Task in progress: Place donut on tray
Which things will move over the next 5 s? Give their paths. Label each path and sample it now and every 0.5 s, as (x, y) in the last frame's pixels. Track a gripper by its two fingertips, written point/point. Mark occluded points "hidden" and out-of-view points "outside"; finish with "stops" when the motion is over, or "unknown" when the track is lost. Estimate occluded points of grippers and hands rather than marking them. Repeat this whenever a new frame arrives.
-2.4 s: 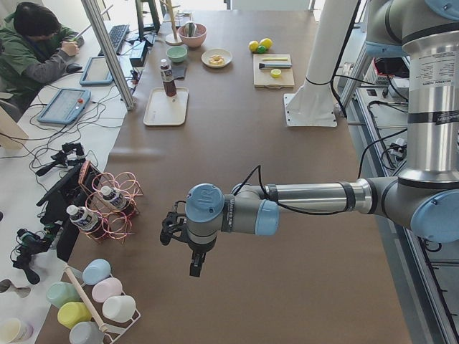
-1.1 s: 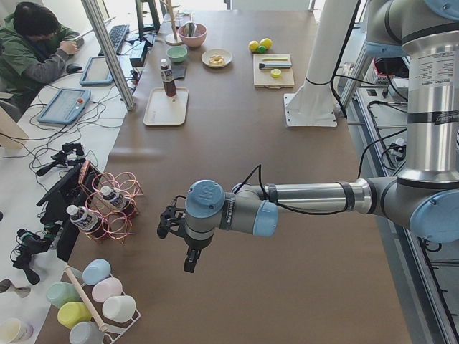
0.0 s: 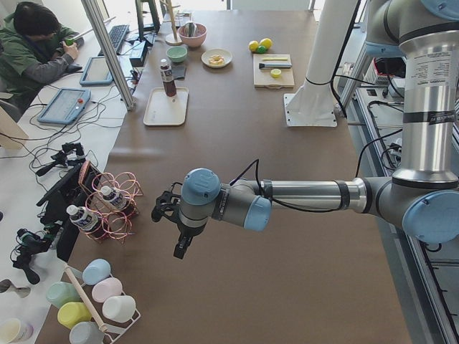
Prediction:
cream round plate: (217, 58) (217, 58) (217, 58) (217, 58) (217, 58) (215, 58) (213, 59) (210, 67) (207, 79) (207, 92) (216, 105)
golden twisted donut: (216, 59) (216, 59) (216, 59) (216, 59) (216, 59) (215, 60) (214, 61) (212, 69) (210, 81) (208, 90) hidden
left gripper: (177, 259)/(179, 255) (176, 250)/(178, 246) (174, 241)/(177, 237) (174, 235)/(176, 231) (174, 233)/(176, 230) (174, 231)/(176, 227) (176, 227)/(178, 223) (183, 205)/(185, 202) (193, 175)/(194, 171) (201, 151)/(202, 147) (205, 144)/(206, 141)
right gripper: outside outside outside (219, 46)/(220, 44) (221, 49)/(222, 48) (220, 51)/(222, 50) (218, 52)/(220, 51) (216, 60)/(219, 58) (216, 71)/(218, 70) (218, 82)/(220, 81) (226, 93)/(228, 92)

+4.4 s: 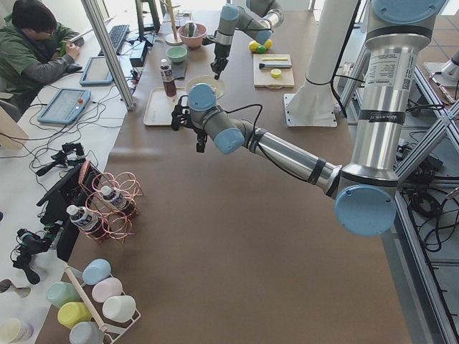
cream round plate: (205, 88) (214, 101) (216, 107) (215, 109) (213, 112) (213, 113) (213, 112) (213, 112) (214, 111) (197, 112) (181, 112)
golden twisted donut: (208, 90) hidden hidden hidden hidden hidden hidden hidden hidden hidden (184, 116)
left gripper: (200, 153)/(201, 149) (204, 146)/(205, 143) (206, 142)/(207, 139) (208, 140)/(208, 136) (209, 137)/(210, 134) (209, 137)/(210, 133) (209, 137)/(210, 134) (208, 137)/(209, 134) (207, 138)/(209, 135) (196, 130)/(198, 127) (186, 123)/(188, 121)
right gripper: (216, 80)/(218, 78) (224, 90)/(226, 89) (227, 95)/(229, 94) (228, 97)/(230, 96) (229, 99)/(231, 98) (229, 100)/(232, 98) (227, 96)/(231, 94) (223, 91)/(230, 88) (219, 86)/(230, 82) (210, 74)/(217, 67) (204, 67)/(209, 57)

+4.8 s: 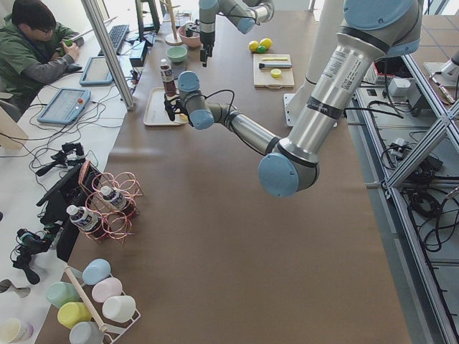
cream round plate: (185, 113) (177, 111) (168, 108) (161, 106) stops
golden twisted donut: (188, 117) (180, 114) (172, 111) (165, 109) stops
left gripper: (189, 125)/(191, 123) (183, 121)/(186, 119) (178, 118)/(181, 116) (174, 116)/(177, 114) (179, 130)/(182, 128) (185, 145)/(187, 142) (189, 162)/(190, 159) (185, 193)/(186, 188) (181, 223)/(182, 218) (178, 246)/(179, 241) (179, 249)/(180, 244)

